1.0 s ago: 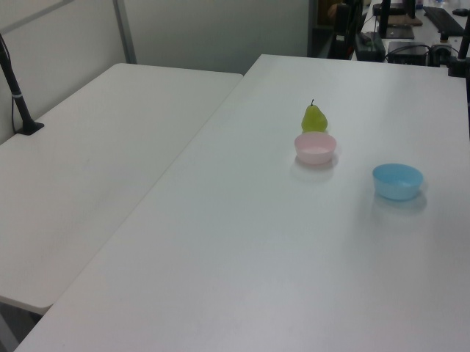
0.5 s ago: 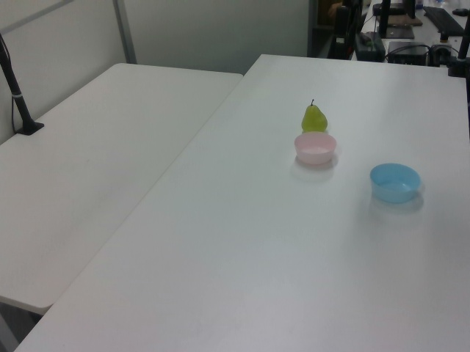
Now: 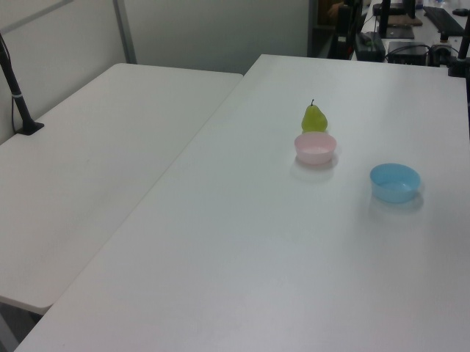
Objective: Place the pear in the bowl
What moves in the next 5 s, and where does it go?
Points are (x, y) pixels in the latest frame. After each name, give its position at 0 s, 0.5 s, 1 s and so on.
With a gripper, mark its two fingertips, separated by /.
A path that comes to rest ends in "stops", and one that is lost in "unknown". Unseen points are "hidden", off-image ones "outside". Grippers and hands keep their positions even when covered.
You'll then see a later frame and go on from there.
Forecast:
green pear: (314, 120) (314, 120) (314, 120) (314, 120) (314, 120) (313, 117) (319, 82) (315, 76) (314, 102) (314, 126) (314, 141)
gripper: (351, 40)/(342, 51) (347, 41)/(348, 52) (326, 73)/(325, 86) (318, 99)/(316, 114) (317, 114)/(317, 125) (317, 112)/(316, 122) (322, 76)/(321, 85) (318, 69)/(315, 79) (319, 97)/(316, 107) (318, 121)/(316, 132) (318, 135)/(316, 146)

